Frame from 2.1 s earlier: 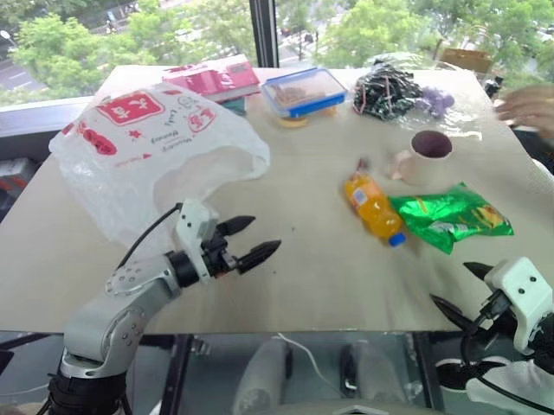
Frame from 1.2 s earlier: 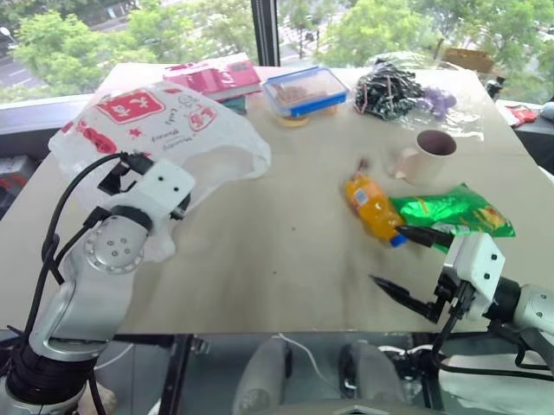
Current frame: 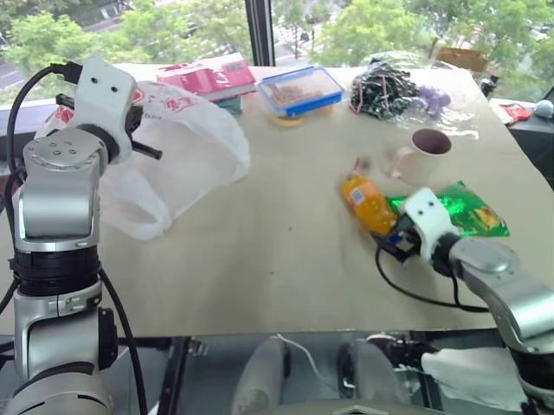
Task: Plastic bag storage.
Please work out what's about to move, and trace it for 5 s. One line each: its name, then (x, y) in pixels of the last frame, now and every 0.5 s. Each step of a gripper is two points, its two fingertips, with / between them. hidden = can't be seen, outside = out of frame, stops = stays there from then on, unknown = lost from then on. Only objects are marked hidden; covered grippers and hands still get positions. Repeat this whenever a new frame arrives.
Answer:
white plastic bag with red print: (151, 156) (153, 156) (157, 158) (172, 169) (185, 171) (194, 164) (198, 164) (192, 164) (188, 163) (193, 161) (202, 164)
orange soda bottle: (370, 207) (323, 192) (265, 176) (214, 166) (242, 170) (257, 164) (258, 164) (255, 164) (253, 165) (260, 164) (262, 164)
small red lollipop: (354, 169) (348, 170) (342, 171) (340, 170) (337, 170) (341, 172) (341, 174) (339, 180) (265, 183) (232, 180) hidden
green snack packet: (447, 215) (438, 208) (428, 201) (425, 201) (422, 200) (426, 201) (425, 200) (423, 199) (424, 197) (434, 202) (430, 199)
pink mug: (424, 156) (417, 153) (410, 152) (407, 150) (404, 149) (409, 150) (408, 149) (407, 149) (405, 149) (414, 151) (411, 151)
left gripper: (134, 107)/(140, 112) (164, 115)/(169, 120) (190, 125)/(195, 129) (200, 136)/(204, 140) (201, 142)/(206, 146) (209, 129)/(213, 133) (220, 123)/(224, 127) (213, 118)/(217, 123) (211, 117)/(216, 122) (206, 114)/(210, 119) (225, 120)/(229, 124)
right gripper: (370, 233)/(398, 213) (318, 213)/(343, 186) (258, 196)/(279, 167) (198, 175)/(213, 151) (226, 179)/(243, 148) (284, 177)/(307, 142) (325, 181)/(345, 170) (335, 179)/(341, 176) (267, 191)/(275, 178) (256, 171)/(272, 146) (380, 218)/(399, 195)

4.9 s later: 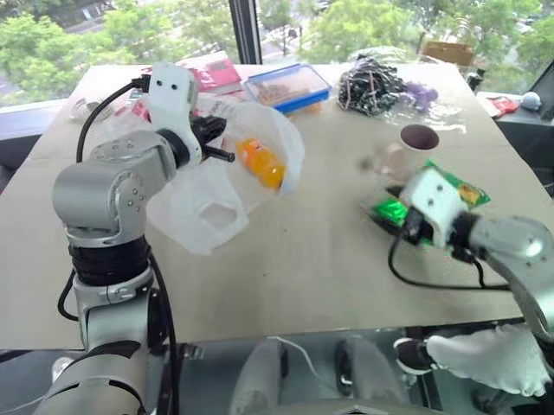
white plastic bag with red print: (201, 164) (204, 164) (205, 164) (205, 164) (203, 164) (203, 164) (203, 164) (205, 165) (202, 168) (192, 169) (186, 170)
green snack packet: (430, 199) (431, 199) (433, 200) (436, 200) (433, 197) (433, 190) (433, 187) (421, 191) (344, 208) (255, 217) (229, 202)
pink mug: (412, 151) (411, 152) (413, 153) (414, 153) (410, 152) (410, 152) (410, 150) (409, 150) (400, 149) (408, 148) (400, 146)
left gripper: (222, 119)/(227, 123) (229, 121)/(234, 125) (229, 119)/(234, 123) (230, 119)/(235, 122) (230, 119)/(234, 123) (227, 120)/(231, 124) (227, 120)/(232, 123) (231, 120)/(236, 124) (245, 122)/(249, 126) (241, 114)/(245, 118) (228, 141)/(232, 144)
right gripper: (364, 211)/(385, 188) (408, 231)/(424, 210) (394, 230)/(418, 212) (390, 246)/(409, 245) (417, 235)/(425, 233) (416, 221)/(423, 217) (410, 204)/(420, 200) (397, 209)/(407, 204) (338, 243)/(343, 237) (262, 245)/(266, 239) (231, 225)/(235, 220)

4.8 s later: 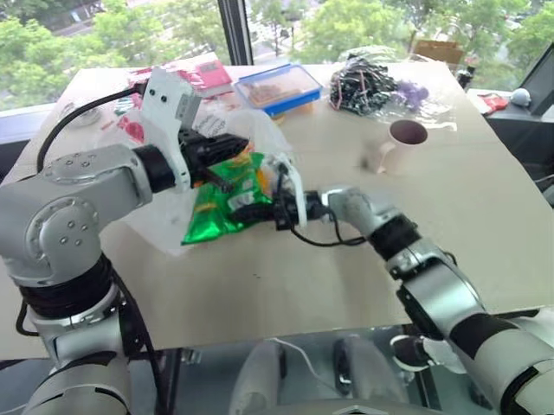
white plastic bag with red print: (186, 169) (186, 171) (181, 171) (174, 169) (167, 158) (169, 154) (180, 157) (190, 149) (191, 154) (197, 154) (204, 153)
green snack packet: (232, 195) (223, 211) (239, 207) (245, 204) (231, 198) (204, 166) (212, 162) (212, 153) (219, 174) (228, 183) (236, 188)
left gripper: (246, 139)/(249, 143) (201, 143)/(205, 146) (186, 156)/(200, 169) (163, 145)/(181, 162) (145, 107)/(154, 115) (154, 121)/(158, 124) (200, 121)/(203, 124) (225, 131)/(228, 135) (235, 130)/(238, 133) (238, 121)/(240, 125) (239, 112)/(242, 115)
right gripper: (229, 217)/(233, 212) (234, 237)/(237, 232) (249, 230)/(253, 226) (254, 227)/(257, 223) (236, 225)/(239, 220) (206, 184)/(209, 180) (212, 178)/(216, 174) (220, 161)/(223, 156) (218, 172)/(222, 167) (236, 184)/(246, 174) (259, 194)/(277, 178)

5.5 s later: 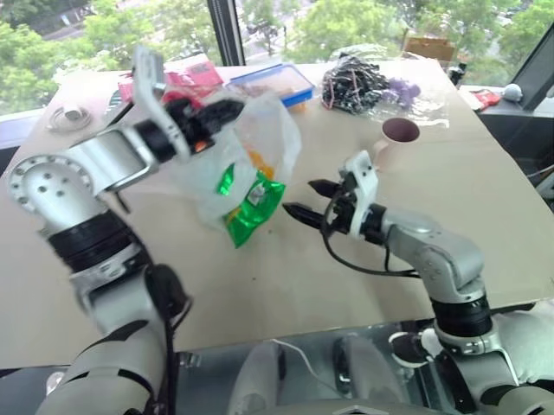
white plastic bag with red print: (212, 151) (199, 159) (194, 162) (200, 161) (213, 157) (222, 156) (219, 157) (216, 157) (215, 157) (215, 157) (211, 165)
orange soda bottle: (255, 168) (256, 168) (254, 168) (256, 168) (261, 165) (267, 163) (265, 163) (263, 163) (262, 163) (261, 163) (263, 169)
green snack packet: (245, 192) (233, 180) (218, 172) (221, 165) (231, 163) (238, 162) (235, 162) (233, 162) (232, 162) (231, 162) (233, 167)
pink mug: (395, 144) (397, 145) (397, 145) (398, 145) (399, 145) (404, 146) (403, 144) (403, 143) (378, 147) (361, 150) (368, 164)
left gripper: (241, 102)/(244, 105) (218, 125)/(221, 128) (215, 126)/(218, 130) (236, 121)/(239, 125) (252, 109)/(255, 112) (261, 114)/(264, 118) (259, 115)/(262, 119) (257, 116)/(260, 119) (254, 114)/(256, 117) (251, 112)/(254, 116) (245, 133)/(248, 136)
right gripper: (282, 205)/(308, 182) (262, 189)/(283, 173) (240, 169)/(255, 159) (241, 163)/(254, 150) (259, 181)/(272, 163) (309, 171)/(327, 154) (340, 161)/(358, 147) (372, 151)/(389, 140) (350, 158)/(364, 152) (336, 164)/(348, 160) (342, 176)/(354, 173)

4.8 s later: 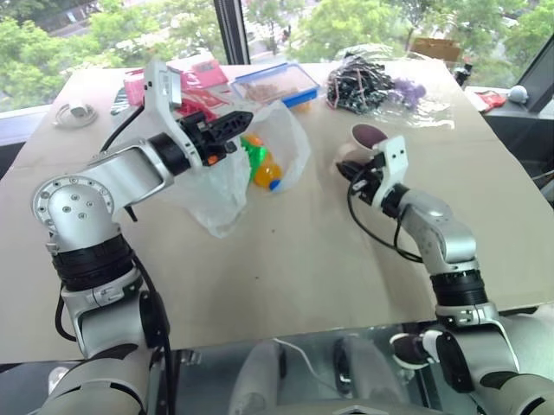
white plastic bag with red print: (215, 157) (205, 176) (207, 189) (207, 195) (205, 199) (203, 202) (204, 185) (204, 169) (205, 160) (204, 157) (205, 162)
orange soda bottle: (261, 163) (265, 179) (265, 185) (262, 188) (257, 189) (253, 190) (259, 182) (263, 175) stops
green snack packet: (231, 162) (236, 176) (239, 186) (238, 189) (234, 192) (230, 195) (236, 182) (239, 173) (238, 180) stops
pink mug: (361, 150) (378, 185) (405, 206) (421, 216) (430, 220) (439, 224) (448, 224) (449, 223) stops
left gripper: (251, 112)/(254, 116) (236, 163)/(241, 167) (225, 202)/(229, 205) (222, 221)/(226, 223) (224, 230)/(229, 231) (226, 239)/(231, 239) (236, 207)/(241, 209) (247, 175)/(251, 178) (256, 142)/(260, 145) (257, 126)/(260, 130) (260, 144)/(262, 147)
right gripper: (336, 164)/(348, 160) (352, 195)/(363, 193) (374, 216)/(384, 217) (388, 228)/(397, 228) (396, 235)/(405, 234) (404, 241)/(413, 239) (377, 218)/(391, 214) (354, 194)/(372, 184) (335, 169)/(353, 156) (334, 164)/(353, 150) (383, 233)/(402, 216)

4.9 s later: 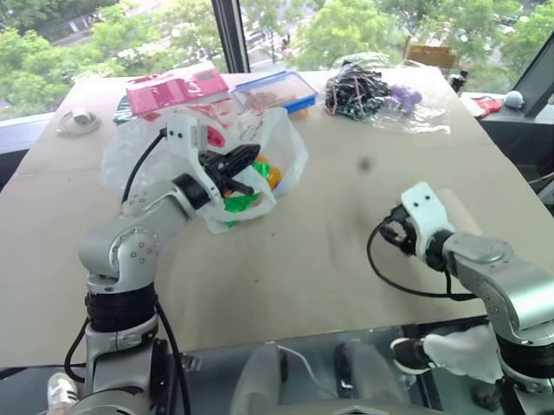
white plastic bag with red print: (205, 162) (200, 160) (195, 159) (189, 157) (188, 161) (192, 163) (192, 160) (196, 158) (189, 164) (191, 171) (199, 182)
orange soda bottle: (264, 171) (259, 170) (253, 170) (248, 169) (252, 169) (255, 169) stops
green snack packet: (238, 184) (233, 185) (227, 186) (222, 188) (222, 186) (223, 184) (217, 197) (206, 194) (203, 195) (205, 196) (202, 201)
pink mug: (449, 219) (426, 208) (396, 194) (367, 180) (284, 154) (221, 151) (238, 177) (250, 192) (248, 187) stops
left gripper: (258, 144)/(261, 148) (250, 138)/(253, 142) (237, 132)/(241, 135) (225, 125)/(229, 129) (218, 134)/(221, 138) (223, 150)/(226, 154) (199, 117)/(203, 120) (191, 102)/(195, 105) (198, 119)/(201, 123) (213, 131)/(216, 135) (233, 138)/(235, 142)
right gripper: (381, 228)/(399, 212) (371, 221)/(387, 208) (356, 208)/(368, 197) (340, 194)/(350, 187) (264, 173)/(272, 166) (213, 168)/(218, 161) (201, 184)/(197, 145) (255, 170)/(282, 138) (280, 176)/(299, 157) (290, 170)/(307, 156) (302, 176)/(317, 159)

